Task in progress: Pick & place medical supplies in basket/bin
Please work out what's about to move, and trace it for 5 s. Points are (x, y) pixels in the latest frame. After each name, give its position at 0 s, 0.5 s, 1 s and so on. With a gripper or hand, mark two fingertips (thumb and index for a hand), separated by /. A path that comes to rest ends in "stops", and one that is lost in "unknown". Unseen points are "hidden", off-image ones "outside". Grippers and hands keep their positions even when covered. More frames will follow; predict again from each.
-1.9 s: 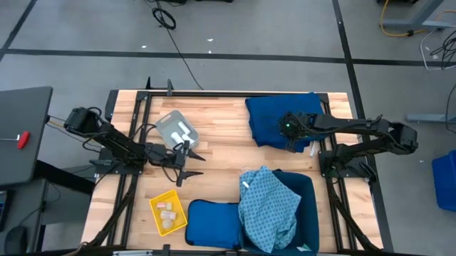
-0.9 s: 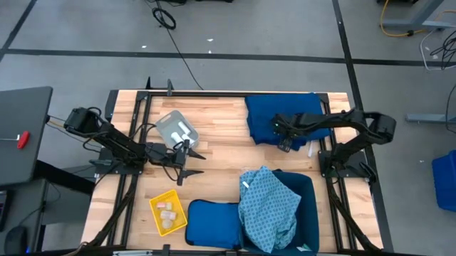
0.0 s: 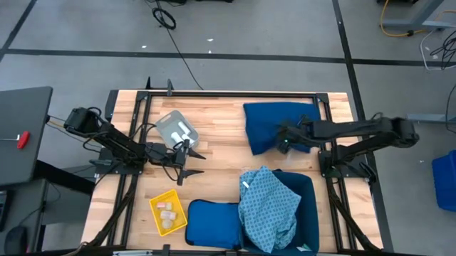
dark blue cloth: (281, 126) (272, 138) (274, 135) (276, 135) (278, 135) (279, 134) (279, 134) (280, 134) (281, 134) (278, 136) (272, 139)
robot's right gripper: (283, 130)/(284, 130) (286, 120)/(286, 120) (289, 127)/(289, 127) (304, 122)/(305, 122) (287, 131)/(292, 122) (284, 150)/(288, 139) (285, 153)/(288, 142) (282, 156)/(285, 145) (281, 156)/(282, 149) (276, 147)/(276, 147) (279, 135)/(279, 134)

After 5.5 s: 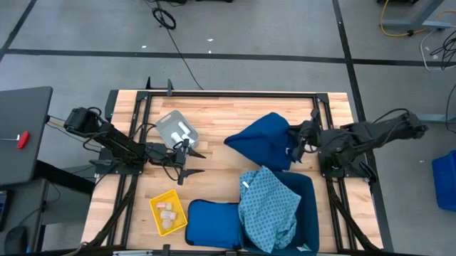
dark blue cloth: (266, 142) (274, 149) (273, 171) (270, 185) (270, 188) (269, 192) (267, 193) stops
robot's right gripper: (283, 128)/(283, 127) (290, 137)/(290, 136) (287, 163)/(287, 163) (278, 204)/(278, 203) (266, 216)/(266, 216) (270, 218)/(270, 218) (263, 223)/(263, 218) (265, 222)/(268, 211) (256, 221)/(257, 210) (240, 203)/(241, 192) (241, 215)/(236, 204)

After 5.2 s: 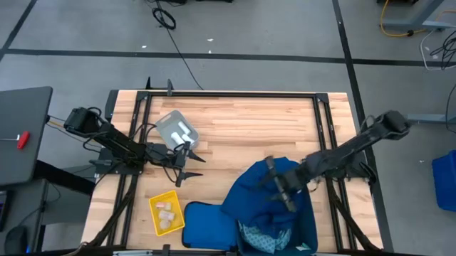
robot's left gripper: (206, 162)/(203, 174) (206, 162)/(203, 174) (206, 161)/(203, 173) (206, 160)/(204, 173) (199, 150)/(198, 163) (195, 144)/(195, 157) (185, 140)/(186, 153) (179, 139)/(180, 151) stops
robot's right gripper: (257, 201)/(252, 190) (275, 171)/(273, 161) (276, 156)/(275, 147) (272, 139)/(274, 131) (272, 139)/(273, 131) (272, 141)/(273, 133) (272, 141)/(273, 133) (272, 141)/(273, 133) (273, 144)/(273, 136) (279, 144)/(279, 136) (286, 142)/(287, 134)

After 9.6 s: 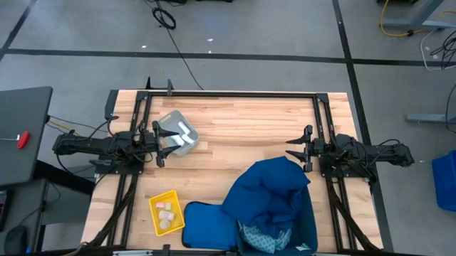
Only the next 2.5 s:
human hand: outside outside (0, 255)/(8, 250) (0, 251)/(9, 237) stops

